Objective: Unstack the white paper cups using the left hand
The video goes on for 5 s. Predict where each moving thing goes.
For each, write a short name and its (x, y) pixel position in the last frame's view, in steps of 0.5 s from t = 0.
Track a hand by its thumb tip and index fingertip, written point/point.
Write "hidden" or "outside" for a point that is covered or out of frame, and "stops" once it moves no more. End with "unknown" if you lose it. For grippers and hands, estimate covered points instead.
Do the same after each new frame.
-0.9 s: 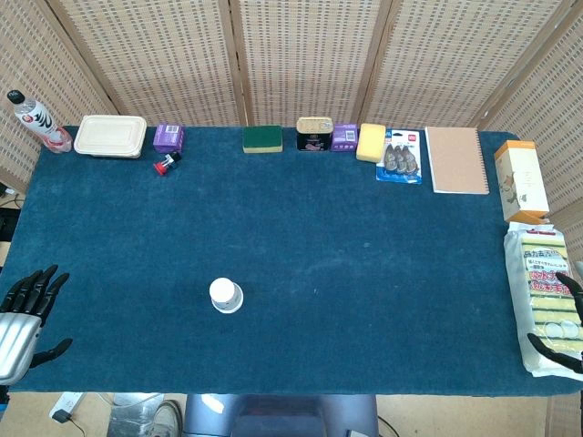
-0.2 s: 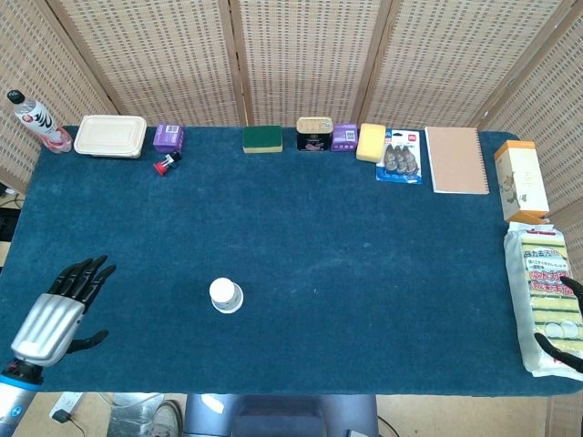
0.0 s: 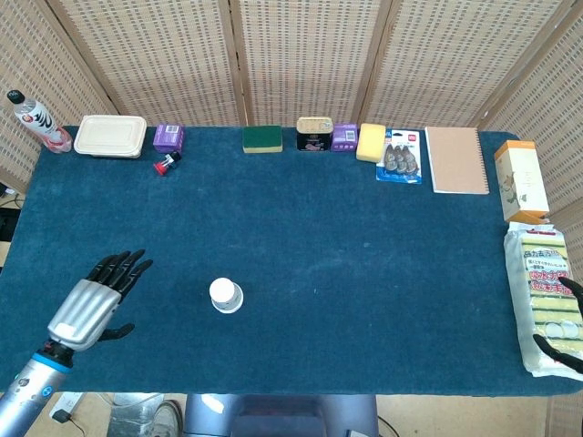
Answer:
white paper cup: (226, 295) (226, 295) (226, 295) (226, 295) (226, 295) (225, 294) (217, 285) (196, 275) (184, 282) (191, 289) (195, 290)
left robot hand: (134, 326)/(153, 261) (182, 316)/(208, 256) (217, 312)/(241, 257) (219, 309)/(237, 268) (220, 306)/(234, 274) (219, 304)/(232, 273) (209, 298)/(221, 266) (186, 288)/(196, 255) (175, 292)/(185, 261) (183, 298)/(193, 269) (187, 300)/(200, 258)

